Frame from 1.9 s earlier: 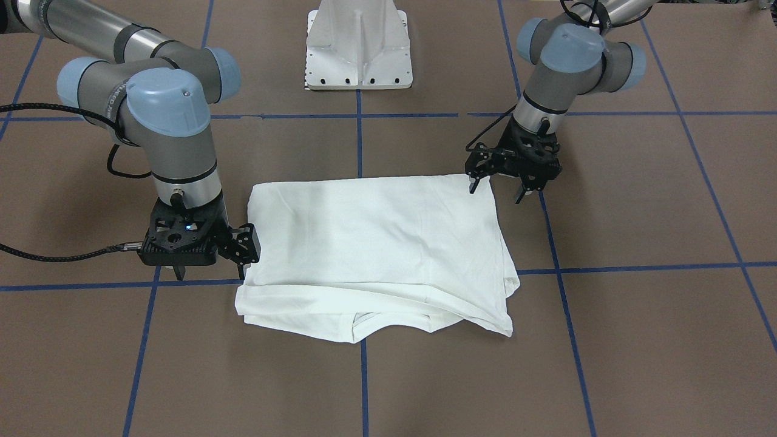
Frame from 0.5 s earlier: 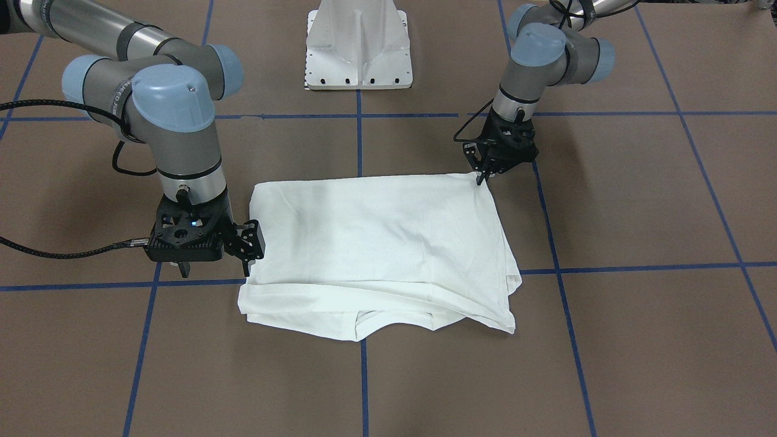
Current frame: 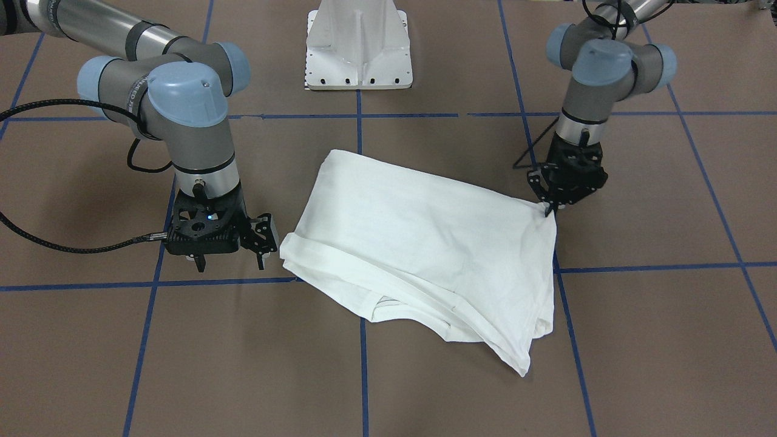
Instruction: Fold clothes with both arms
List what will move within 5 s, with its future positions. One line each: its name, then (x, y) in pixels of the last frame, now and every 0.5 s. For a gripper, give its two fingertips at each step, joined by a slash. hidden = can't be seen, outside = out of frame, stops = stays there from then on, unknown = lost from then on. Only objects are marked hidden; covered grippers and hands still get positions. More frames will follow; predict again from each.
white T-shirt: (432, 259) (466, 297) (480, 311) (482, 313) (483, 313) (483, 313) (483, 313) (483, 313) (483, 313) (466, 305) (431, 290)
robot's left gripper: (550, 217)/(548, 217) (604, 341)/(602, 341) (602, 395)/(588, 393) (622, 372)/(568, 361) (626, 360)/(571, 349) stops
robot's right gripper: (260, 267)/(206, 269) (279, 257)/(227, 260) (316, 241)/(267, 243) (382, 245)/(339, 239) (390, 273)/(364, 267) (384, 277)/(364, 273) (386, 274)/(369, 271) (386, 273)/(371, 270) (383, 273)/(370, 271) (377, 273)/(375, 272) (361, 262)/(360, 261)

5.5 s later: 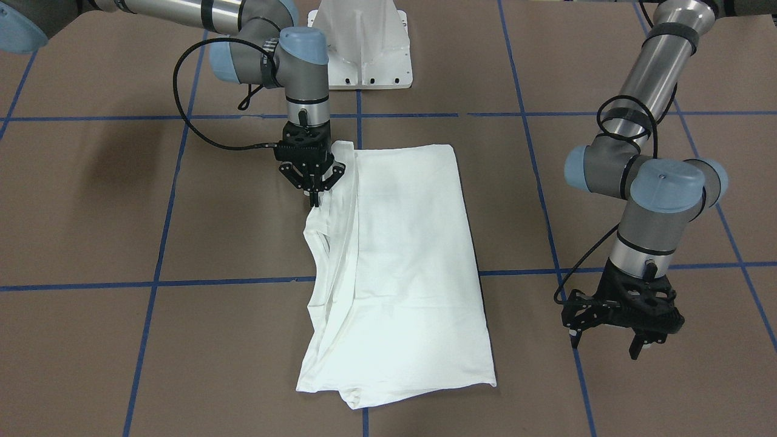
white T-shirt: (397, 274) (391, 270) (387, 267) stops
robot's left gripper: (630, 355)/(576, 345) (631, 351)/(577, 340) (629, 347)/(575, 336) (629, 346)/(576, 335) (629, 346)/(576, 335) (629, 346)/(576, 335) (629, 346)/(576, 335) (627, 346)/(574, 334) (626, 345)/(573, 334) (597, 321)/(548, 309) (533, 235)/(493, 222)
robot's right gripper: (317, 208)/(315, 207) (316, 196)/(301, 195) (352, 199)/(309, 197) (371, 204)/(329, 200) (363, 191)/(325, 189) (357, 185)/(320, 183) (347, 184)/(310, 182) (321, 176)/(282, 175) (290, 166)/(250, 165) (301, 162)/(257, 166) (309, 160)/(267, 167)

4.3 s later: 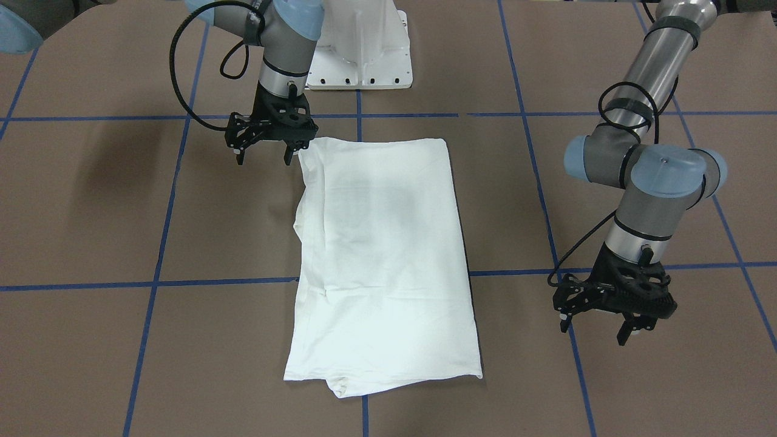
robot's left gripper: (618, 341)/(566, 329) (567, 280)/(521, 267) (505, 200)/(469, 188) (472, 169)/(438, 160) (456, 155)/(425, 147) (445, 152)/(425, 147) (442, 150)/(427, 147) (432, 147)/(431, 147) stops
robot's right gripper: (285, 163)/(242, 164) (310, 161)/(267, 168) (309, 158)/(269, 163) (314, 155)/(274, 159) (315, 154)/(276, 158) (315, 154)/(276, 158) (316, 153)/(277, 157) (321, 150)/(287, 150) (328, 152)/(300, 142) (339, 156)/(312, 144) (344, 159)/(318, 146)

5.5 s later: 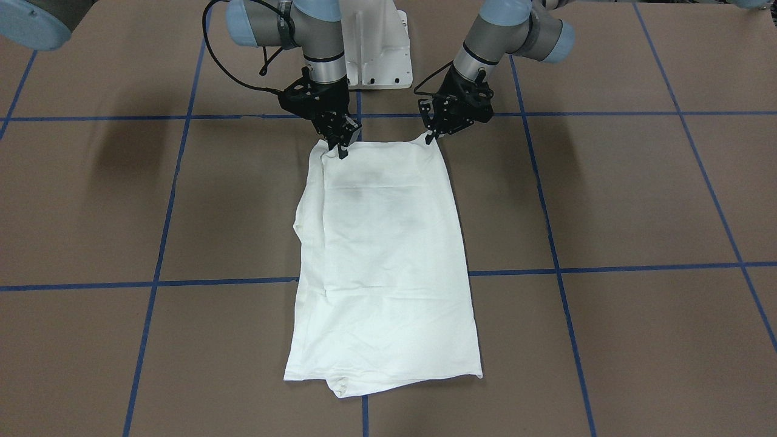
white T-shirt: (382, 266) (382, 265) (379, 228) (375, 188) (374, 175) (377, 198) (379, 216) stops
robot's left gripper: (429, 144)/(428, 143) (427, 141)/(426, 140) (423, 116)/(422, 116) (424, 46)/(423, 46) (422, 82)/(420, 82) (446, 166)/(444, 166) (457, 226)/(456, 226) (497, 245)/(466, 239) (529, 248)/(481, 237) stops
robot's right gripper: (344, 158)/(334, 153) (343, 160)/(337, 157) (335, 141)/(332, 139) (321, 70)/(318, 69) (334, 103)/(331, 102) (342, 175)/(338, 174) (348, 211)/(345, 210) (367, 216)/(337, 209) (388, 213)/(347, 204) (368, 257)/(327, 243) (356, 264)/(323, 248)

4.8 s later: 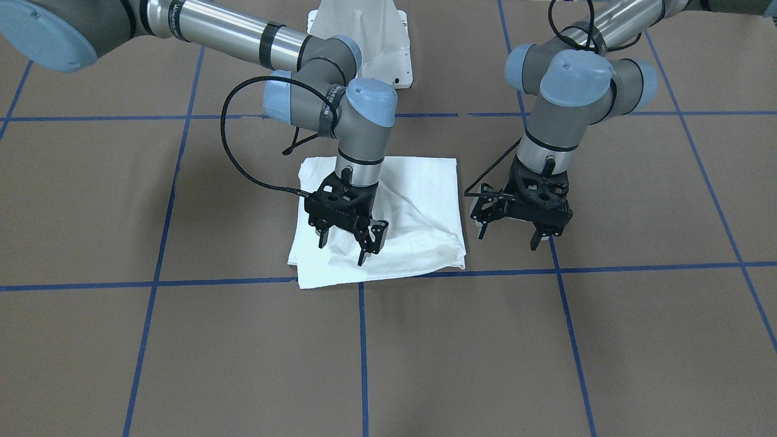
white T-shirt: (379, 221) (379, 221) (378, 221) (374, 226) (370, 229) (370, 229) (370, 229) (371, 231) (371, 234) stops
robot's right gripper: (360, 264)/(324, 247) (351, 263)/(324, 249) (335, 256)/(330, 253) (318, 266)/(317, 265) (320, 276)/(309, 270) (357, 265)/(318, 249) (361, 231)/(319, 216) (353, 225)/(320, 215) (355, 241)/(322, 231) (378, 288)/(337, 277) (388, 290)/(343, 279)

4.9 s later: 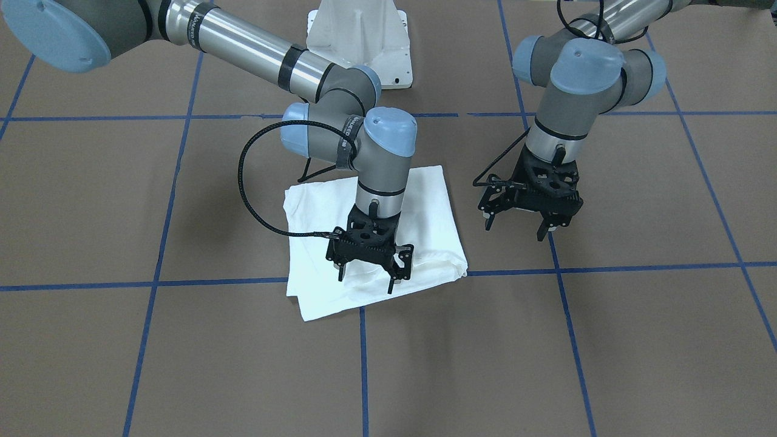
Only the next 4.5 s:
robot's left gripper: (537, 238)/(489, 228) (560, 198)/(513, 185) (695, 163)/(642, 145) outside/(761, 128) outside outside/(776, 112) stops
robot's right gripper: (388, 291)/(343, 280) (360, 261)/(310, 251) (185, 223)/(123, 225) (2, 191)/outside outside outside outside stops

